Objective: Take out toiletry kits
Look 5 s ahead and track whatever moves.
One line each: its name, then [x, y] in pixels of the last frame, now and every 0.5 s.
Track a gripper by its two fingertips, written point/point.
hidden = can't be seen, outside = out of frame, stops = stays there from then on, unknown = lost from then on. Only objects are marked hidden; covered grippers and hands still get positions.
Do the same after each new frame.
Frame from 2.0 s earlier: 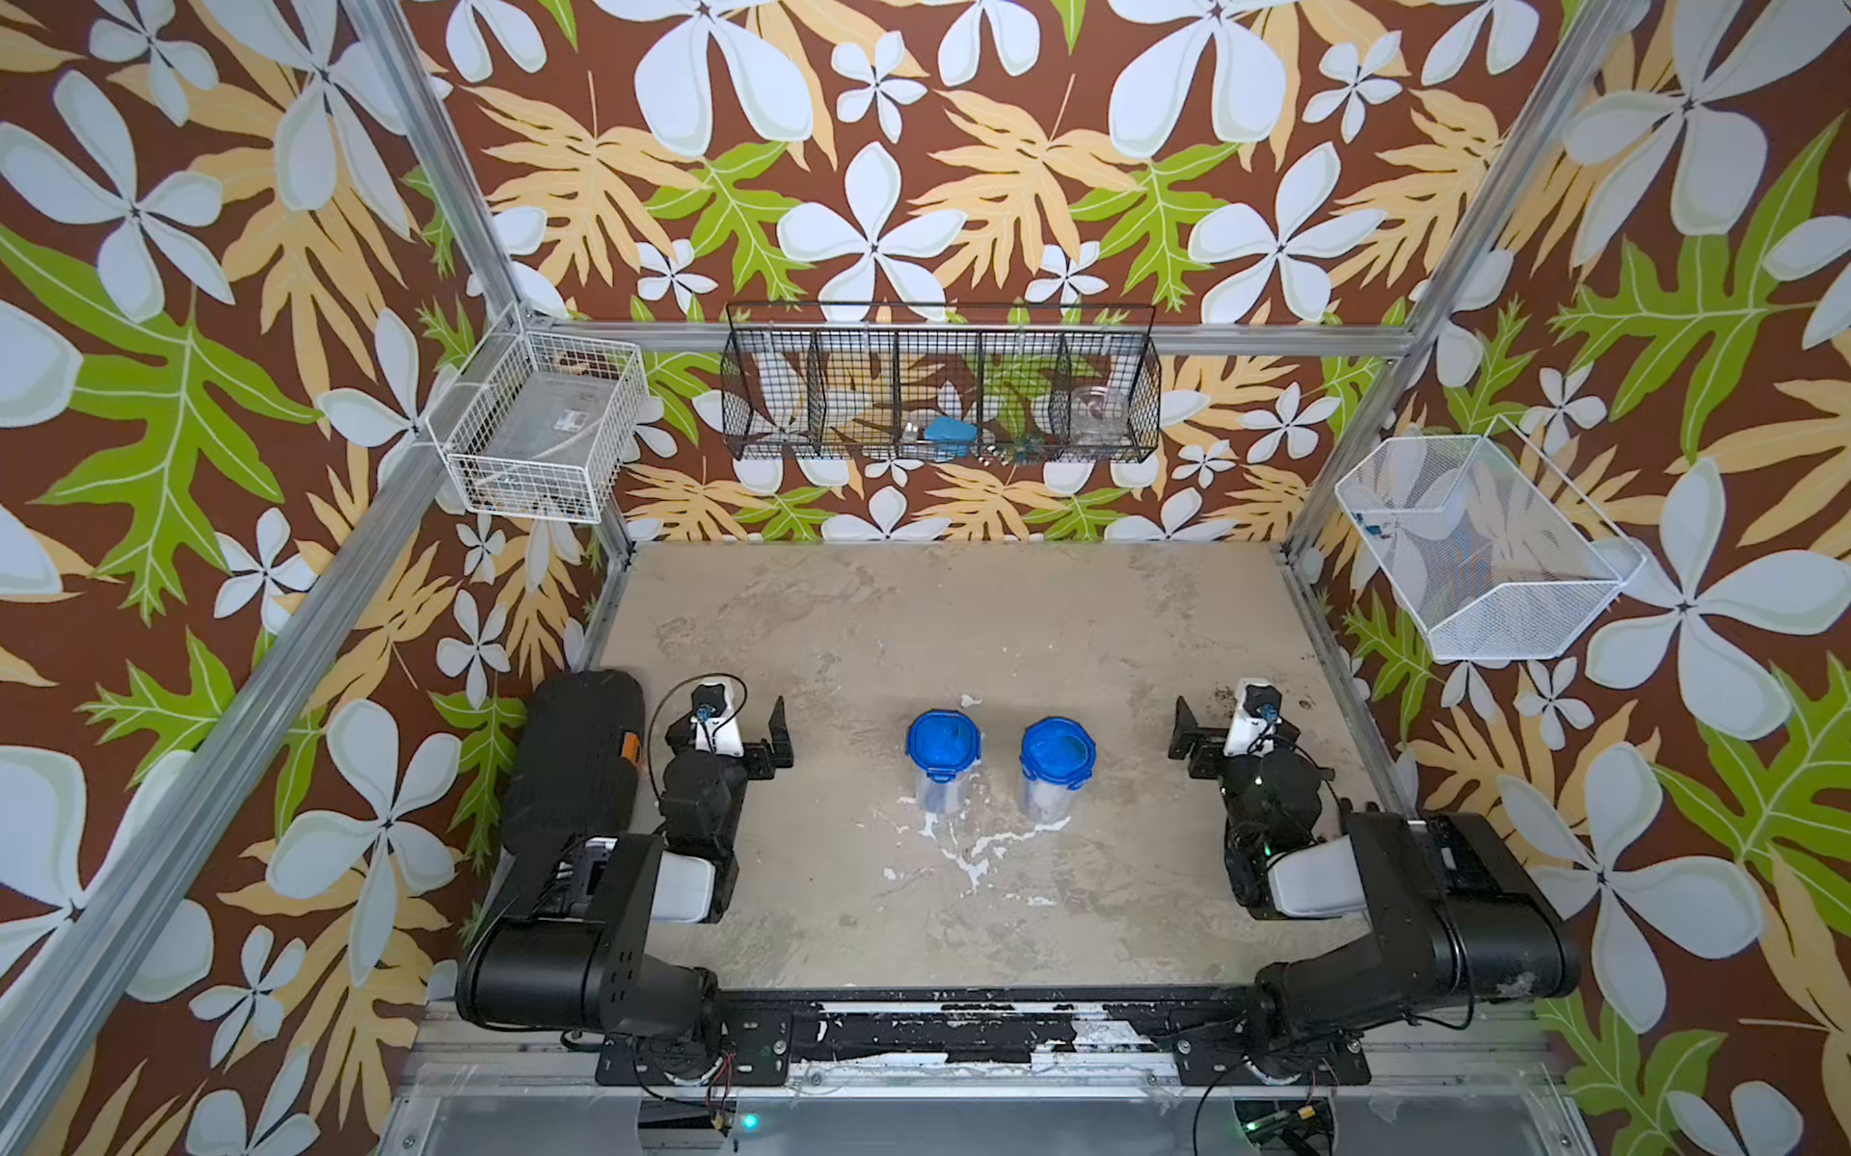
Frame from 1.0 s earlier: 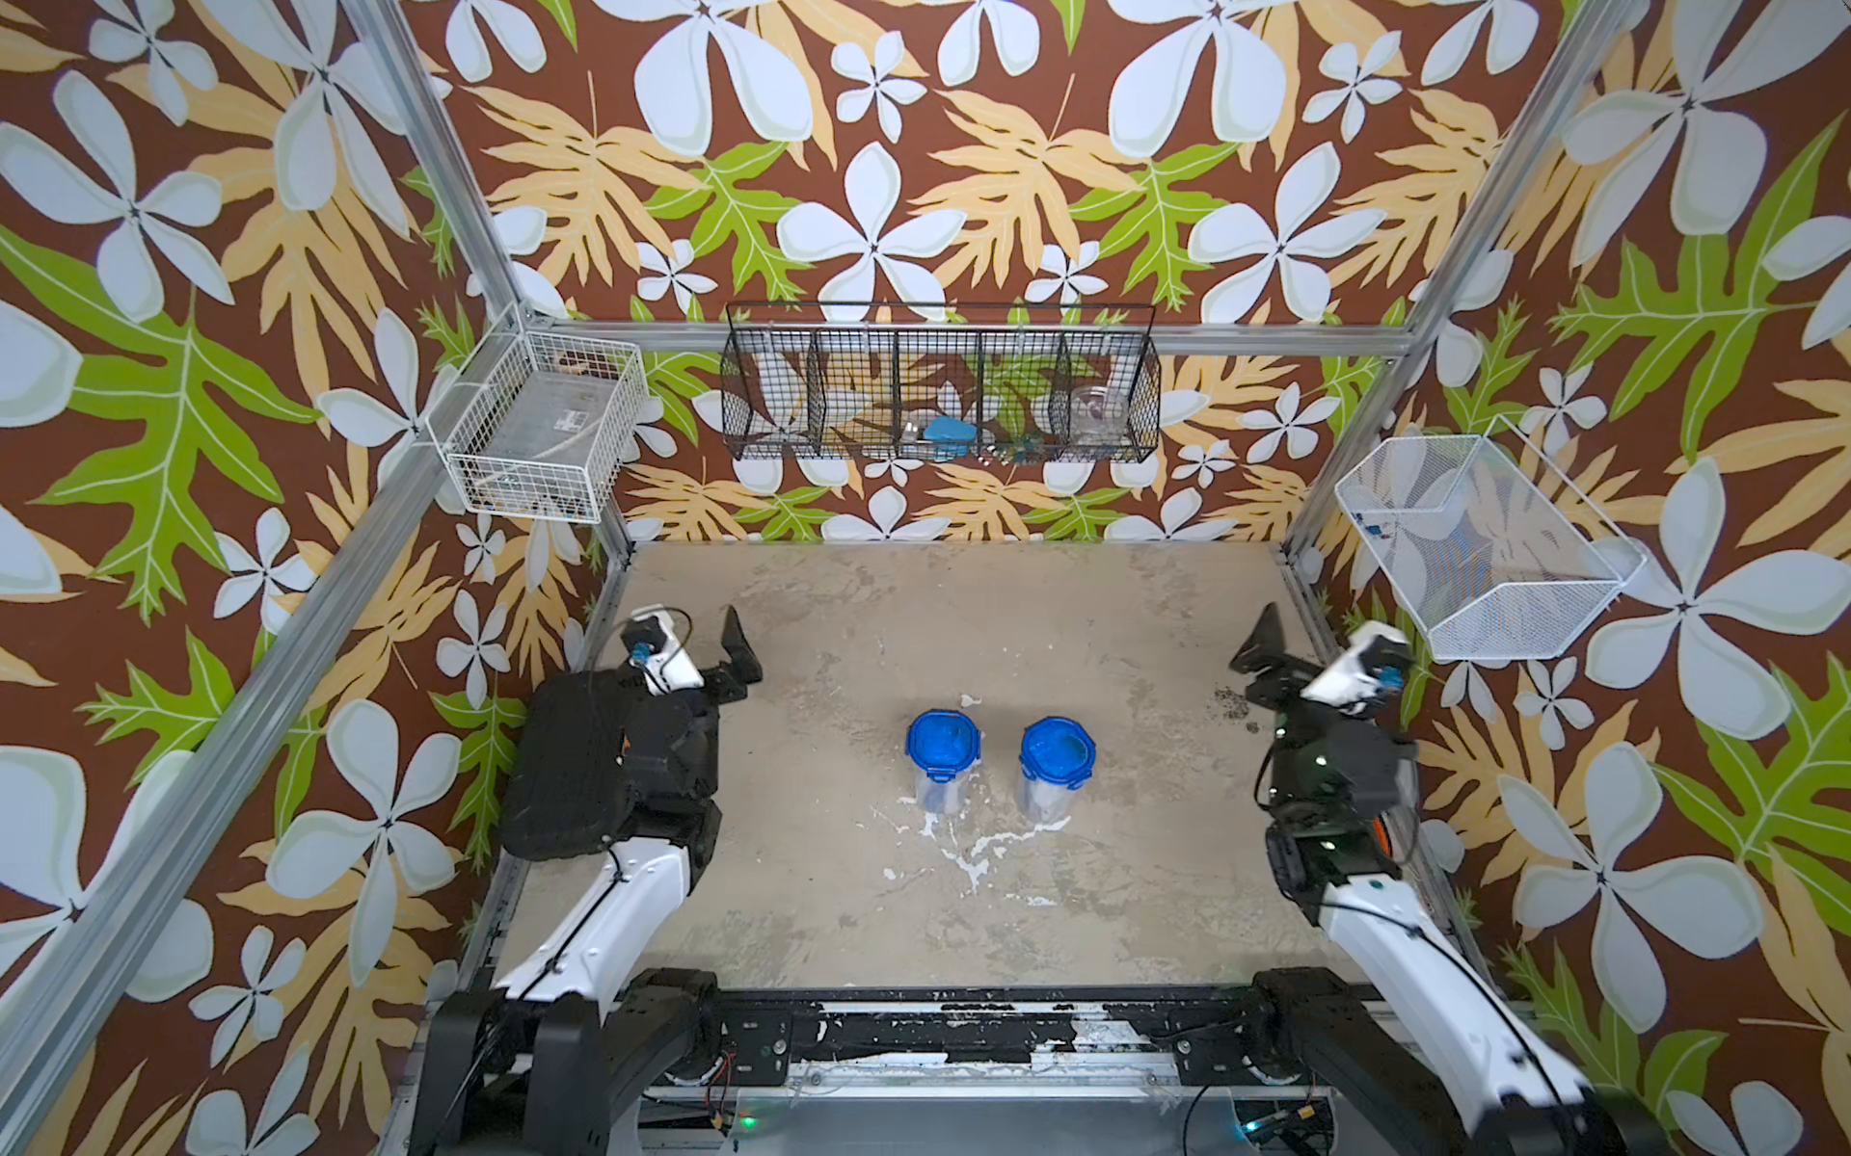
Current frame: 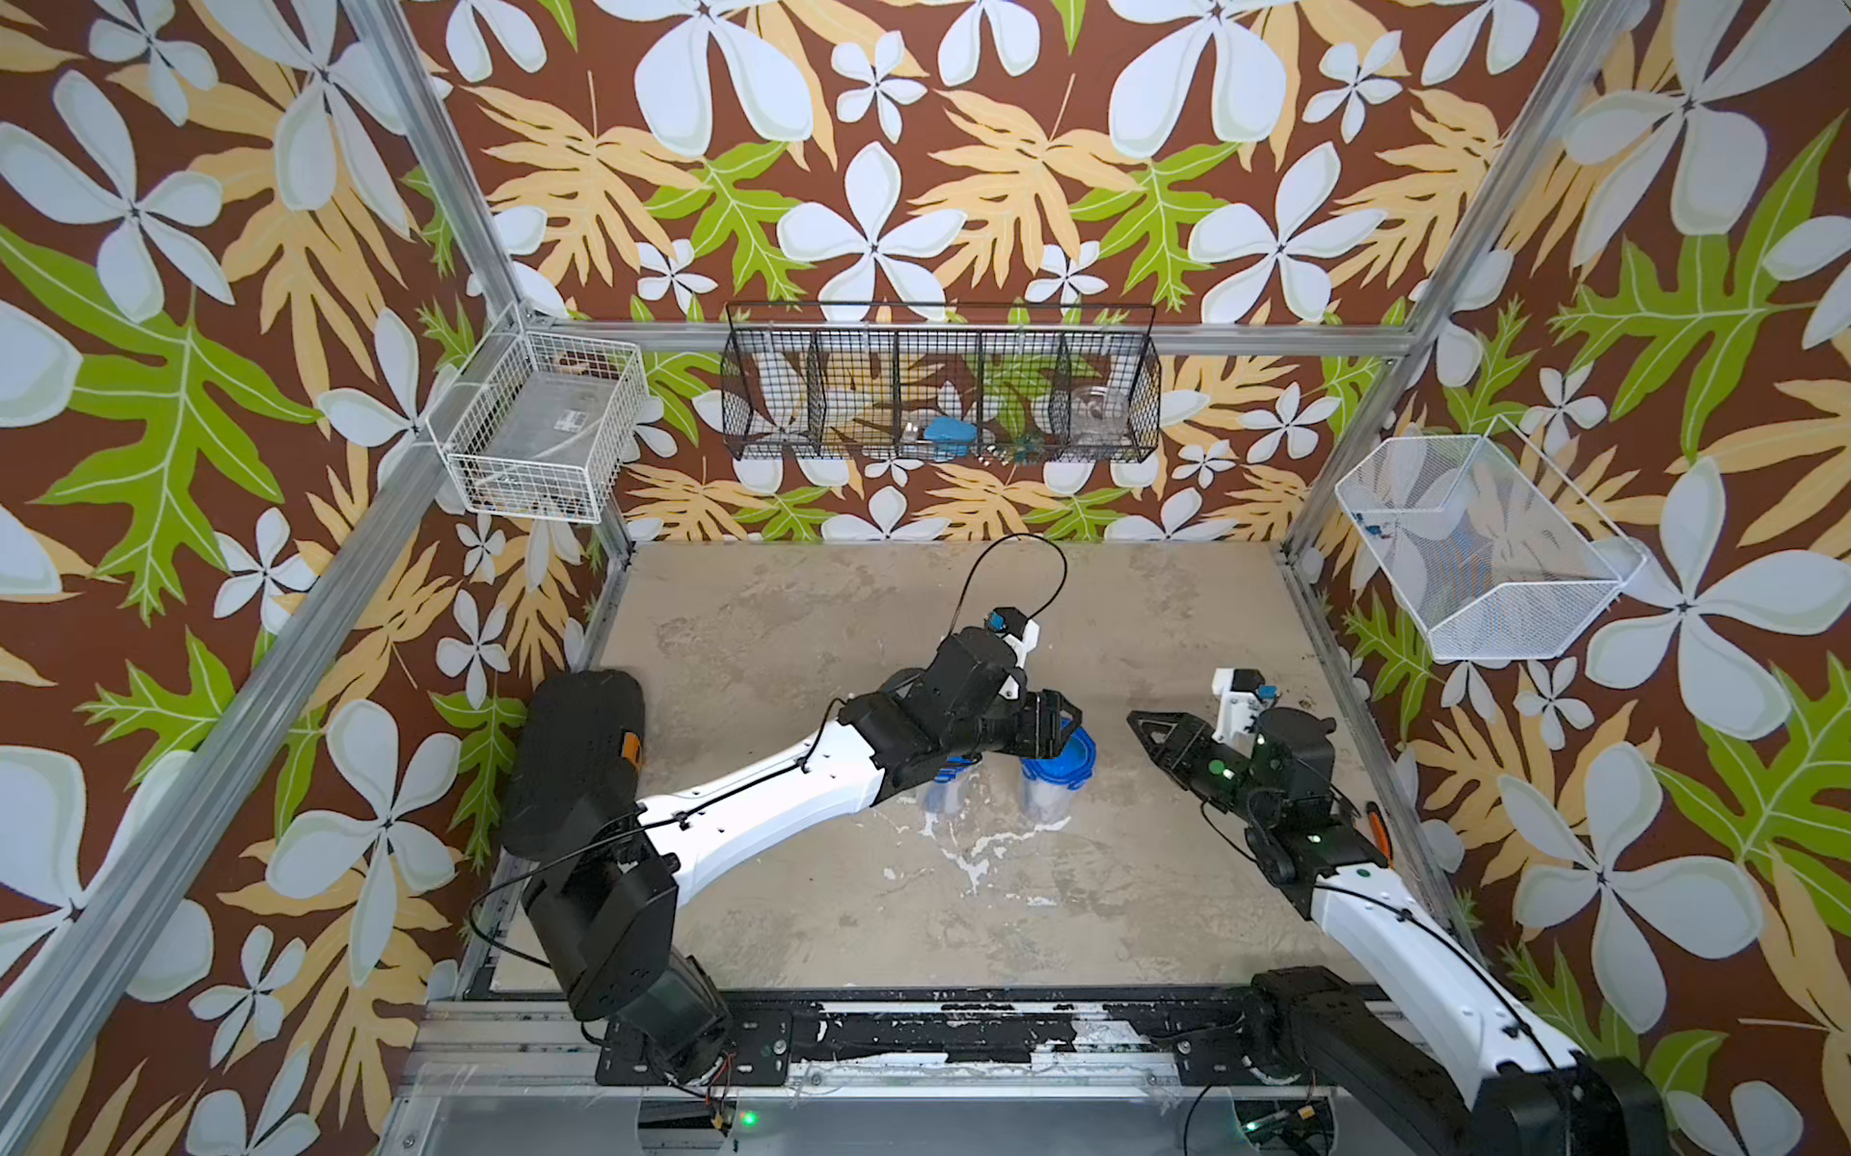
robot's left gripper: [1037, 712]/[1081, 718] [1029, 739]/[1076, 747] [1029, 735]/[1079, 742] [1022, 734]/[1076, 743] [1015, 737]/[1074, 748] [1007, 757]/[1061, 761] [1015, 757]/[1063, 760] [1017, 756]/[1061, 759] [1017, 750]/[1062, 753] [1012, 738]/[1069, 744] [1021, 723]/[1074, 730]
robot's right gripper: [1131, 717]/[1142, 728] [1104, 710]/[1110, 725] [1089, 718]/[1095, 735] [1084, 731]/[1085, 752] [1089, 729]/[1089, 749] [1089, 729]/[1089, 747] [1086, 734]/[1085, 750] [1086, 732]/[1084, 742] [1083, 701]/[1082, 720] stops

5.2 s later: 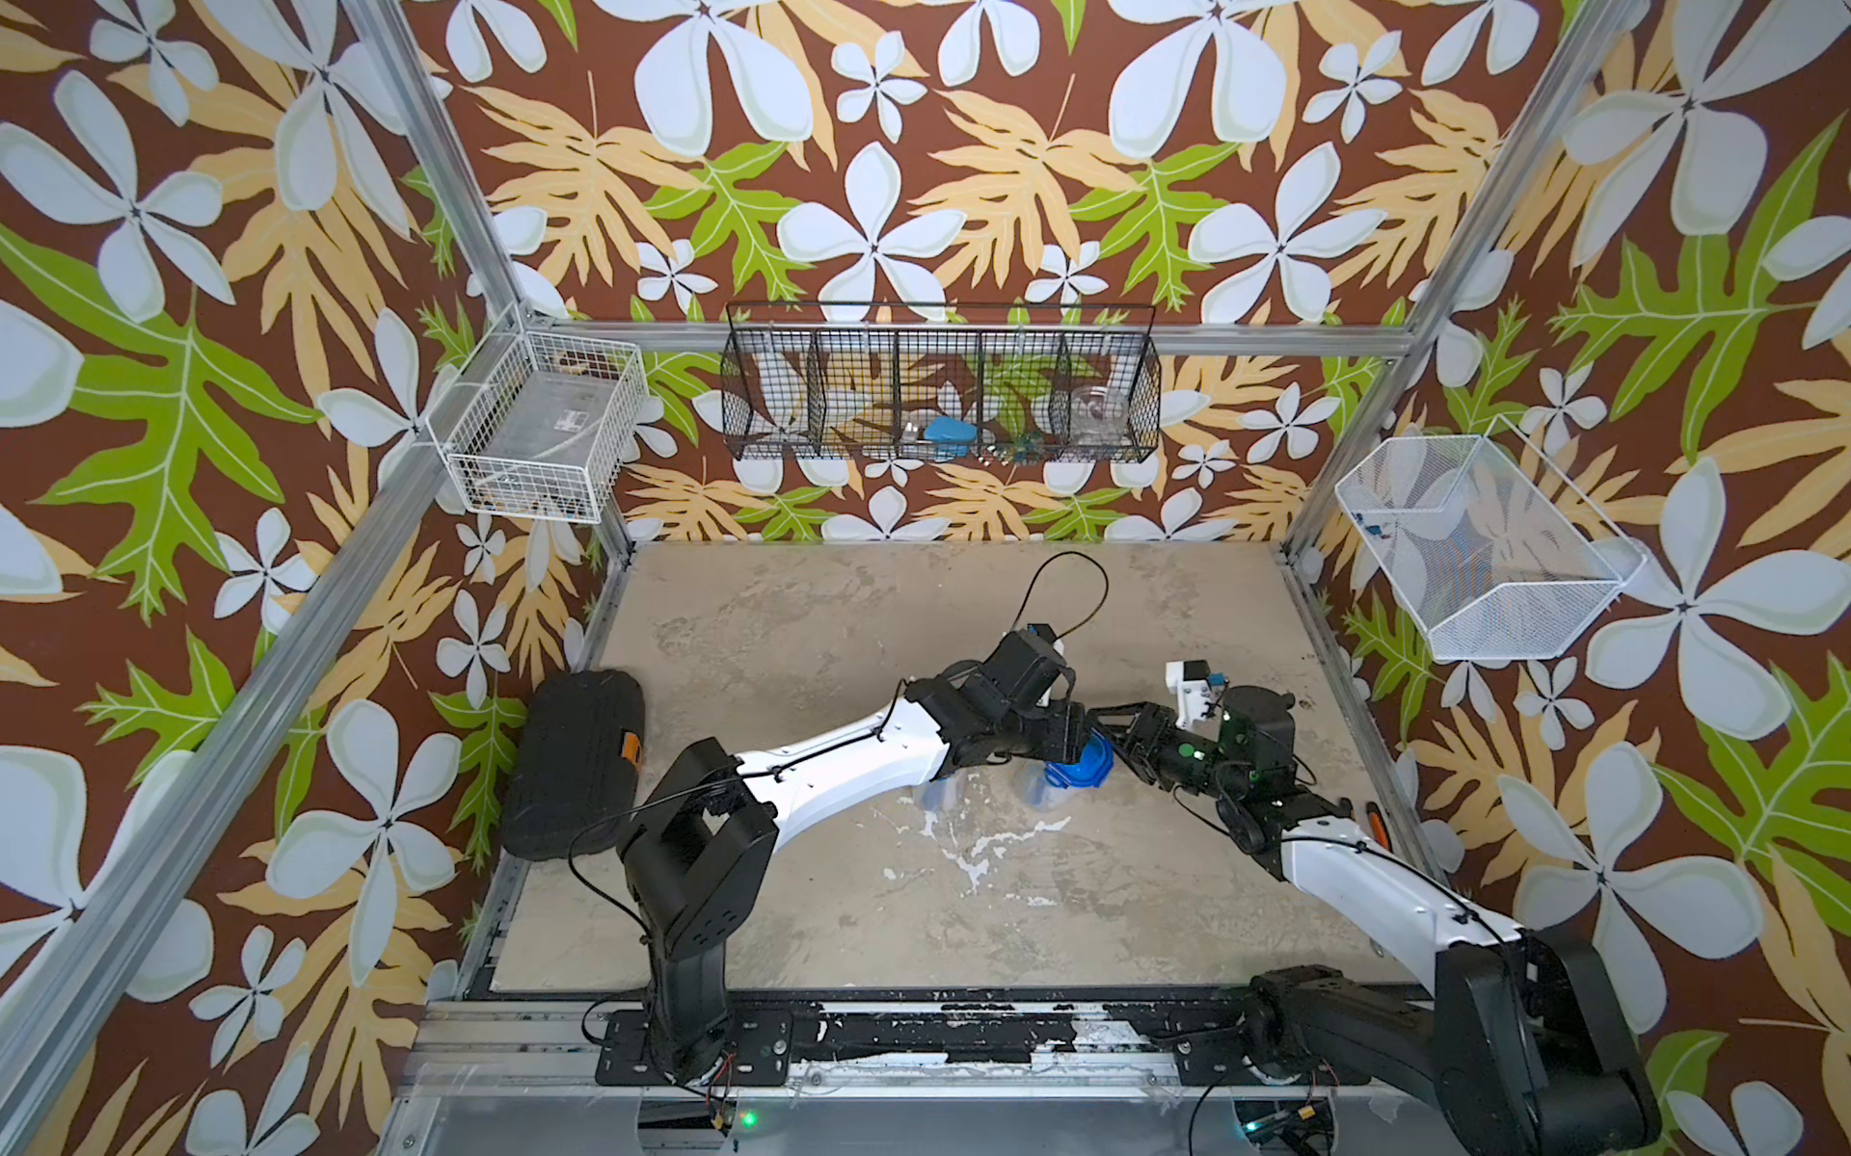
robot's left gripper: [1045, 729]/[1089, 735] [1047, 735]/[1089, 738] [1048, 714]/[1091, 718] [1025, 704]/[1078, 707] [1016, 719]/[1070, 720] [1018, 726]/[1065, 727] [1021, 725]/[1062, 725] [1017, 720]/[1052, 719] [1017, 724]/[1064, 724] stops
robot's right gripper: [1088, 714]/[1098, 729] [1081, 703]/[1092, 717] [1090, 699]/[1102, 714] [1081, 711]/[1097, 730] [1094, 722]/[1100, 742] [1086, 708]/[1085, 729] [1080, 712]/[1079, 734] [1087, 708]/[1087, 712] [1089, 673]/[1097, 690] [1111, 722]/[1139, 737] [1091, 713]/[1119, 726]

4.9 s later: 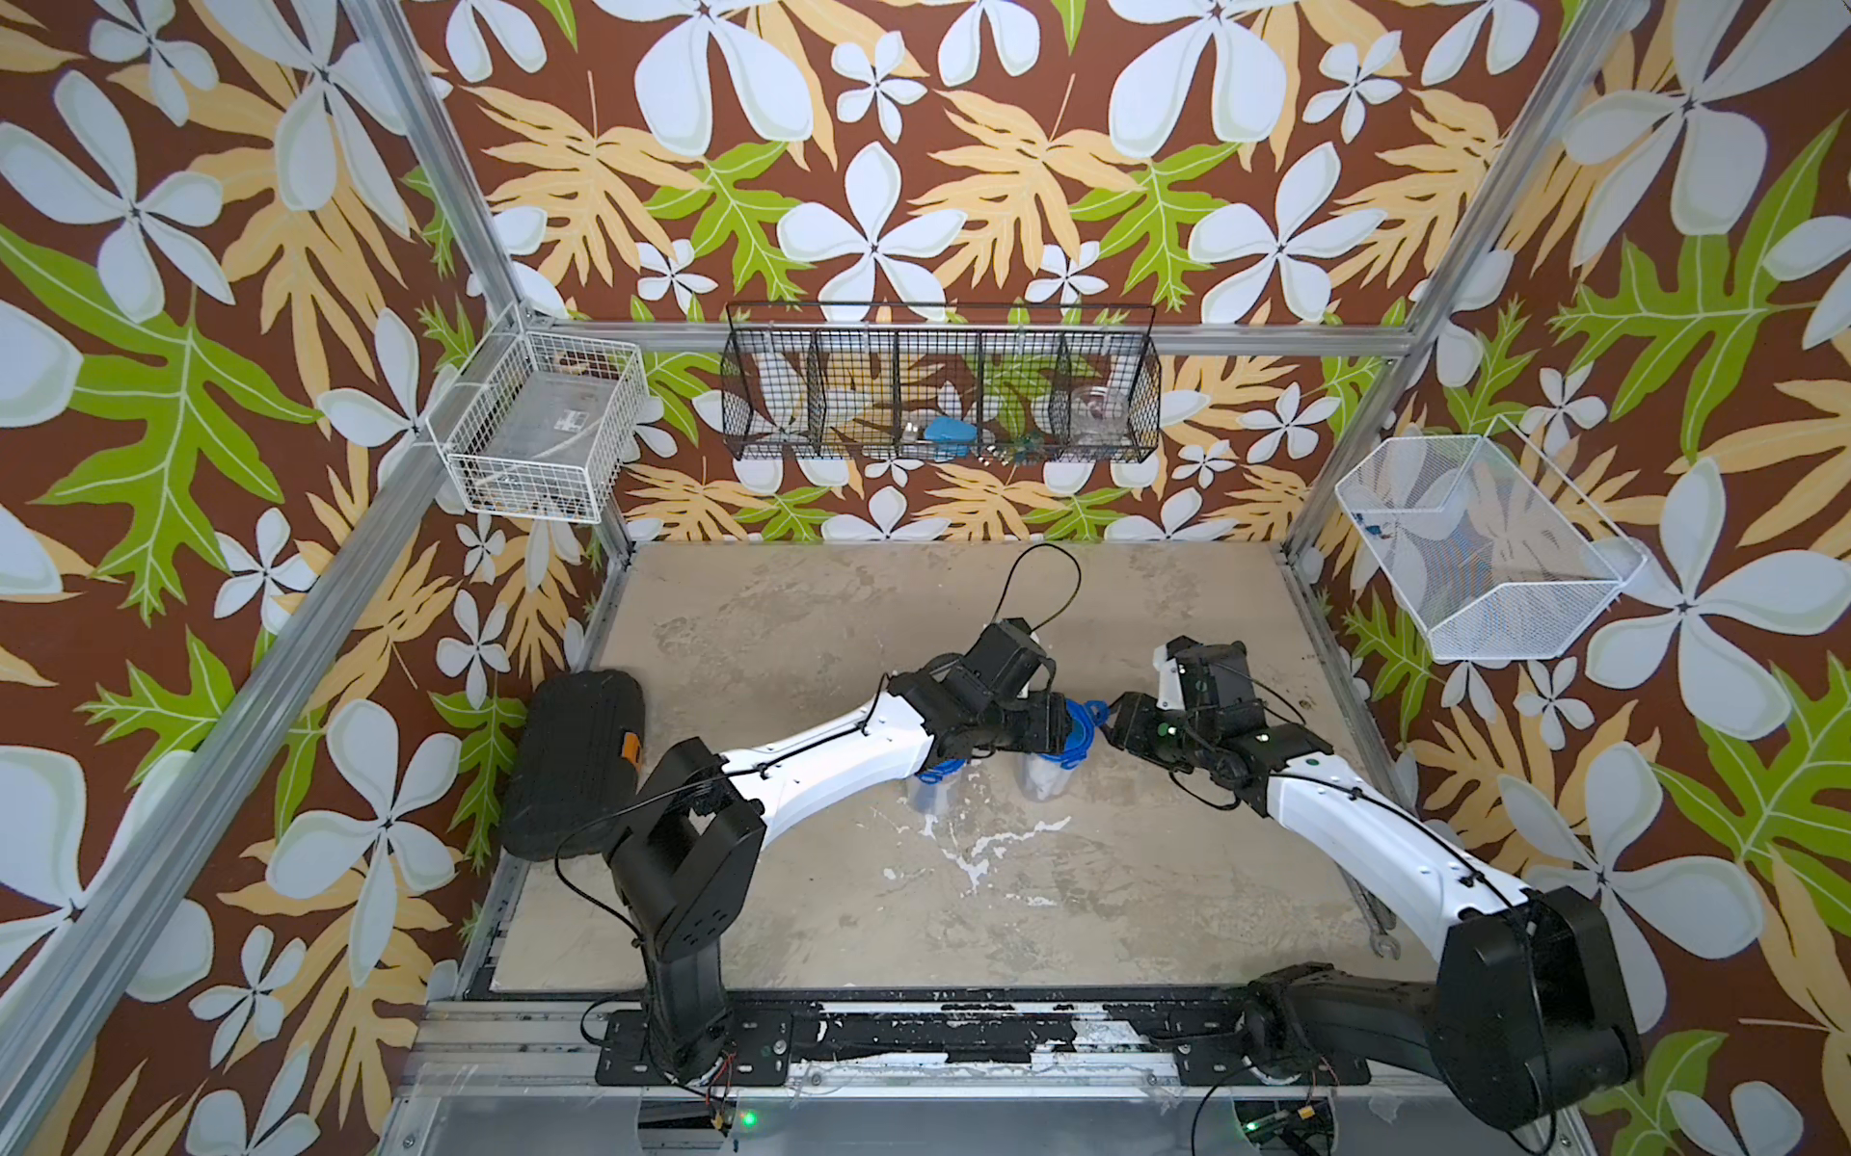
robot's right gripper: [1096, 718]/[1125, 731] [1076, 676]/[1103, 688] [1081, 666]/[1108, 677] [1087, 678]/[1110, 691] [1084, 671]/[1095, 680] [1094, 699]/[1099, 705] [1098, 722]/[1103, 727] [1097, 737]/[1101, 742] [1112, 729]/[1116, 732] [1091, 749]/[1097, 752] [1104, 705]/[1112, 727]

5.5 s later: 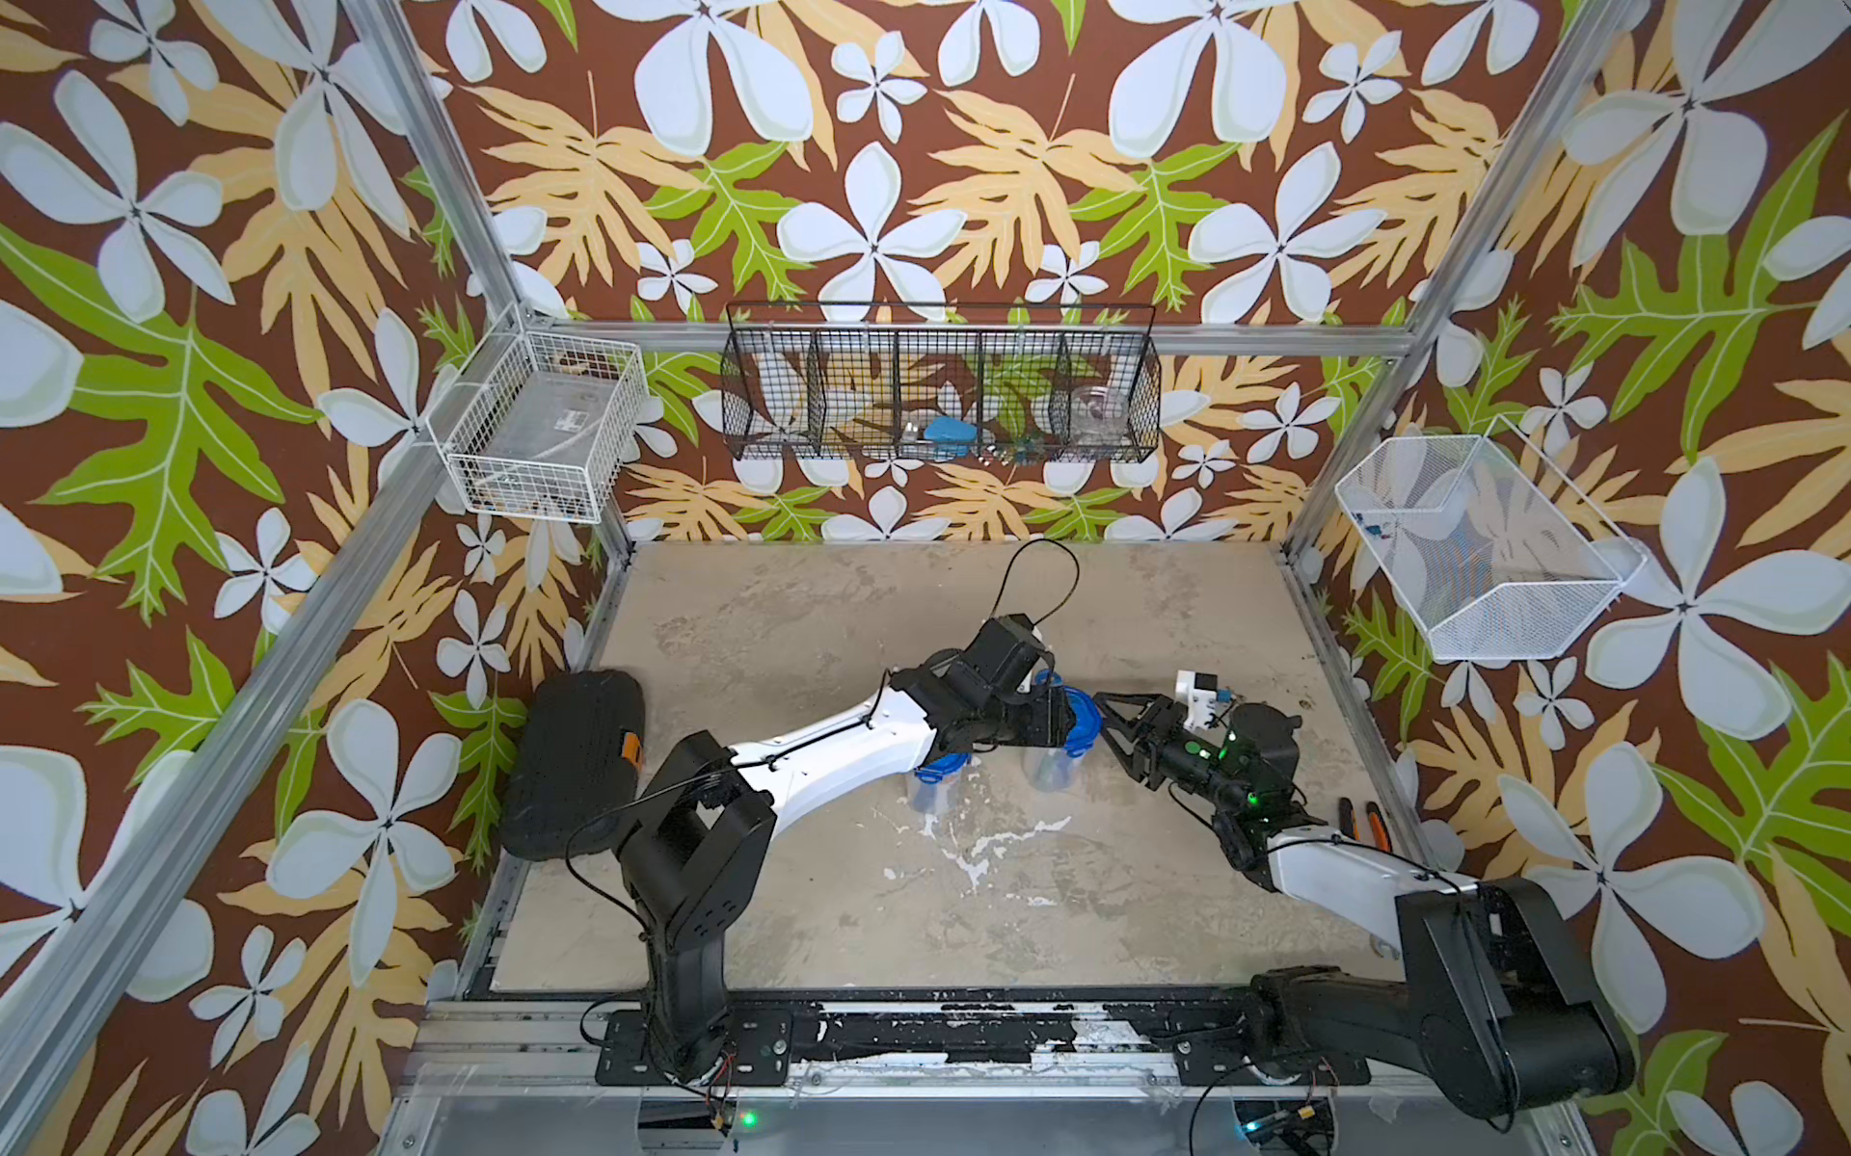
blue clip-on lid: [1061, 720] [1063, 717] [1066, 713] [1077, 709] [1087, 703] [1098, 720] [1104, 741] [1102, 745] [1100, 749] [1095, 753] [1083, 758]
clear container holding toiletries: [1053, 751] [1054, 749] [1058, 744] [1066, 741] [1075, 735] [1089, 737] [1099, 745] [1098, 752] [1097, 759] [1092, 771] [1083, 790]
robot's left gripper: [1031, 723]/[1073, 724] [1032, 722]/[1072, 722] [1034, 722]/[1069, 723] [1042, 726]/[1074, 729] [1050, 726]/[1078, 729] [1036, 764]/[1072, 772] [1041, 726]/[1093, 734] [1047, 717]/[1095, 719] [1030, 725]/[1077, 726] stops
robot's right gripper: [1094, 698]/[1095, 722] [1091, 702]/[1091, 716] [1093, 696]/[1094, 707] [1104, 692]/[1104, 704] [1109, 682]/[1111, 693] [1111, 670]/[1114, 679] [1120, 656]/[1130, 672] [1105, 692]/[1118, 701] [1098, 718]/[1108, 723] stops

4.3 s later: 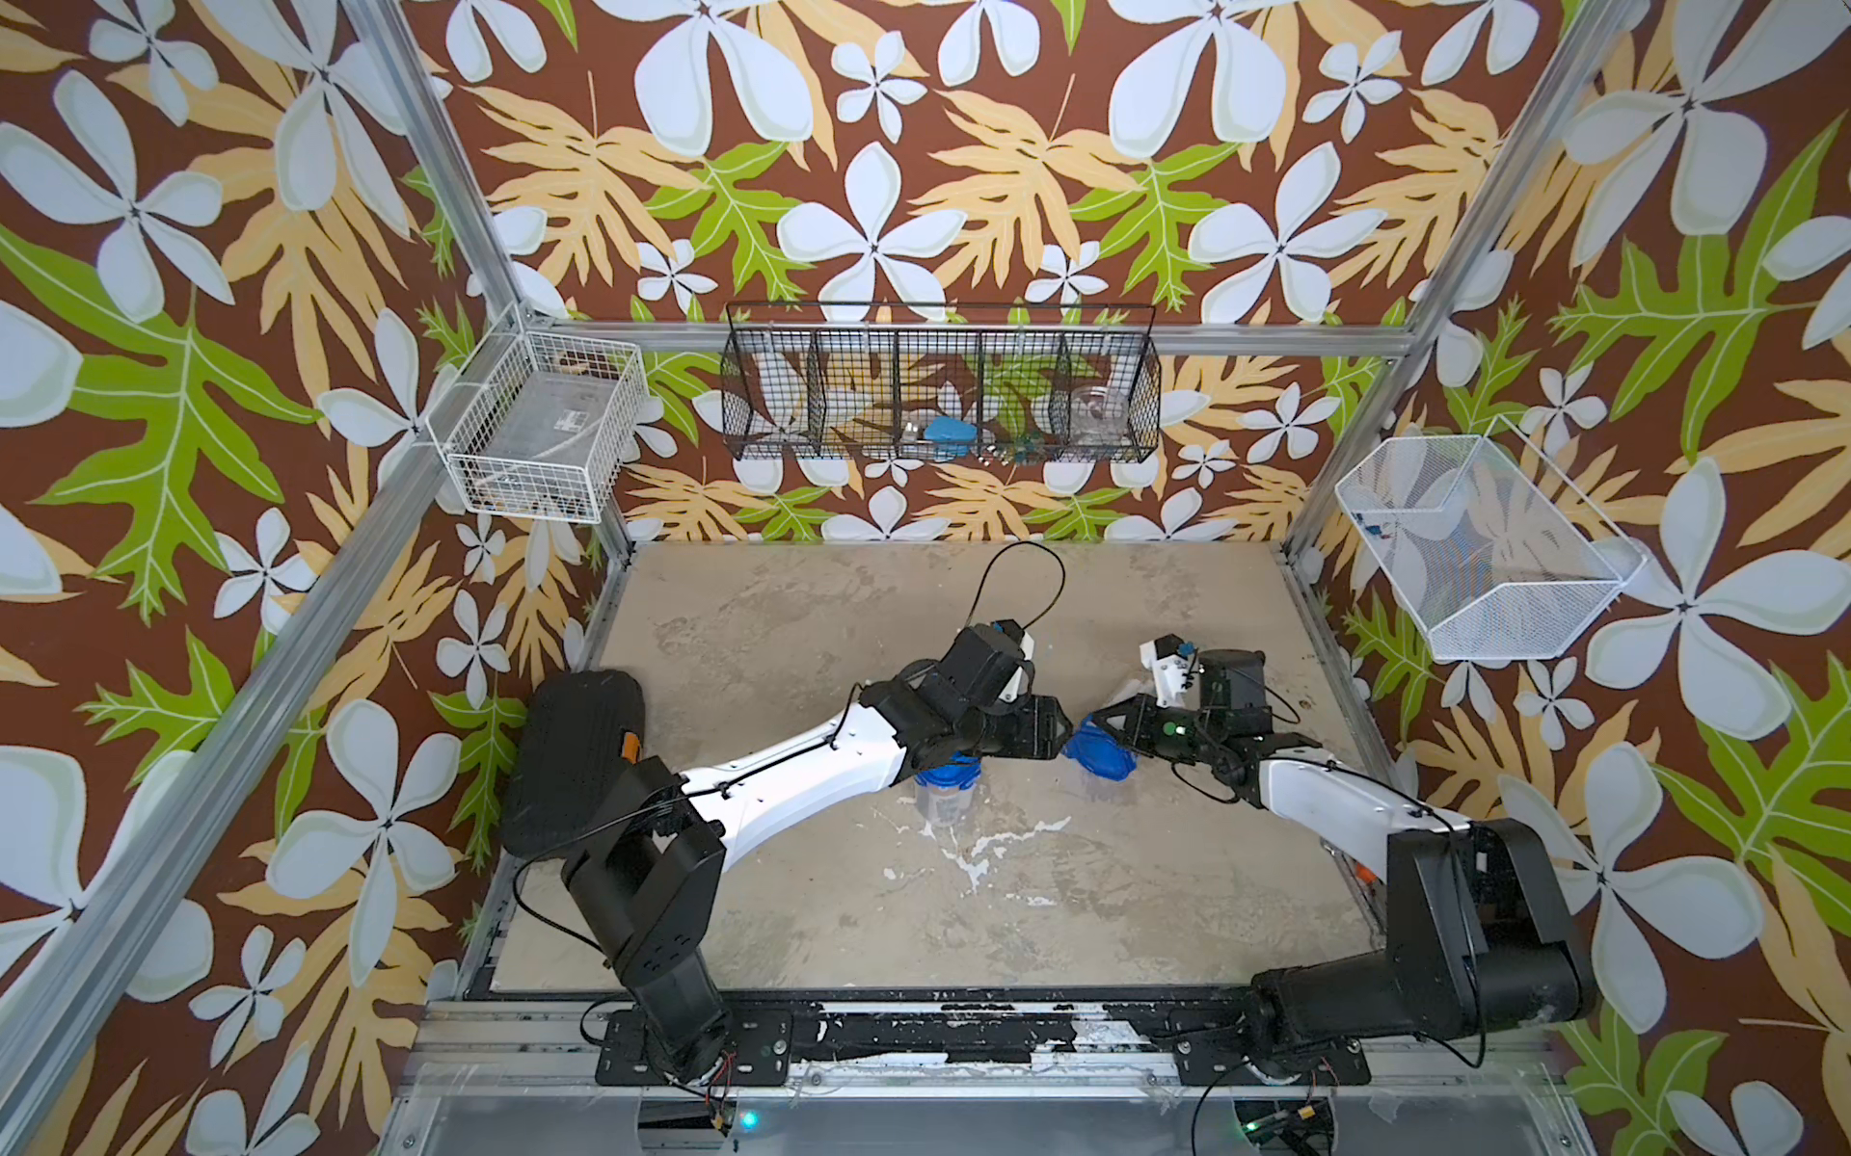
robot's left gripper: [1026, 729]/[1072, 730] [1023, 724]/[1068, 724] [1017, 737]/[1064, 737] [1032, 732]/[1082, 734] [1023, 723]/[1072, 723] [1031, 741]/[1082, 743] [1046, 752]/[1098, 753] [1062, 737]/[1114, 739] [1062, 753]/[1113, 756] [1063, 748]/[1112, 751] [1062, 729]/[1116, 732]
robot's right gripper: [1095, 717]/[1096, 718] [1104, 706]/[1104, 707] [1114, 715]/[1114, 717] [1129, 716]/[1129, 717] [1113, 728]/[1113, 729] [1124, 726]/[1124, 732] [1139, 708]/[1156, 733] [1166, 764]/[1200, 781] [1133, 780]/[1161, 799] [1122, 786]/[1145, 807] [1162, 751]/[1182, 777]

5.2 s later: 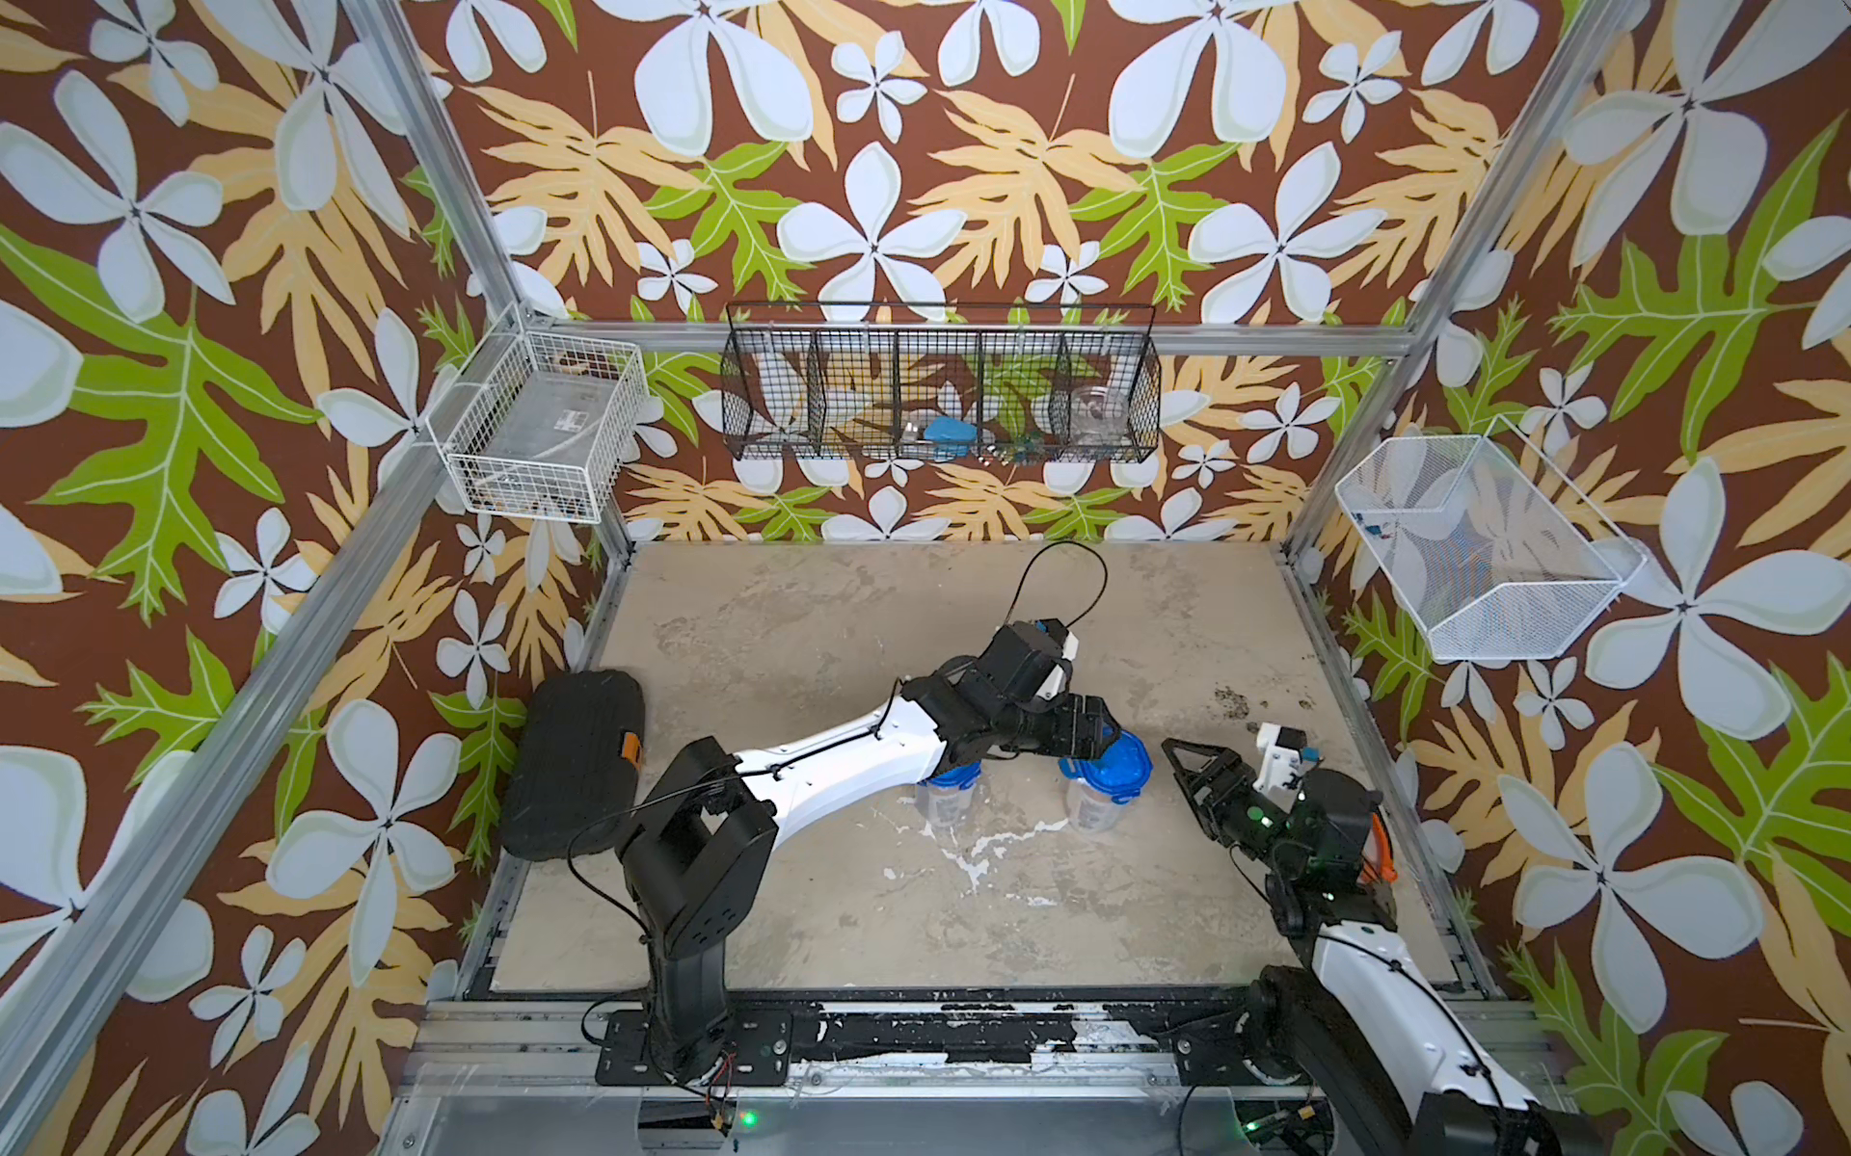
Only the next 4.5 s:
blue clip-on lid: [1111, 760] [1114, 760] [1114, 760] [1115, 759] [1117, 757] [1119, 757] [1119, 757] [1124, 789] [1133, 928] [1131, 933]
robot's left gripper: [1066, 730]/[1120, 733] [1067, 752]/[1120, 755] [1072, 763]/[1123, 766] [1074, 764]/[1120, 768] [1076, 766]/[1119, 774] [1073, 753]/[1128, 762] [1091, 711]/[1154, 717] [1121, 707]/[1180, 714] [1142, 745]/[1203, 757] [1064, 682]/[1114, 672]
robot's right gripper: [1165, 743]/[1175, 771] [1154, 740]/[1150, 766] [1148, 744]/[1142, 764] [1144, 744]/[1139, 759] [1151, 731]/[1149, 739] [1159, 706]/[1174, 731] [1174, 761]/[1200, 781] [1179, 792]/[1206, 811] [1229, 775]/[1258, 795] [1098, 836]/[1138, 833]

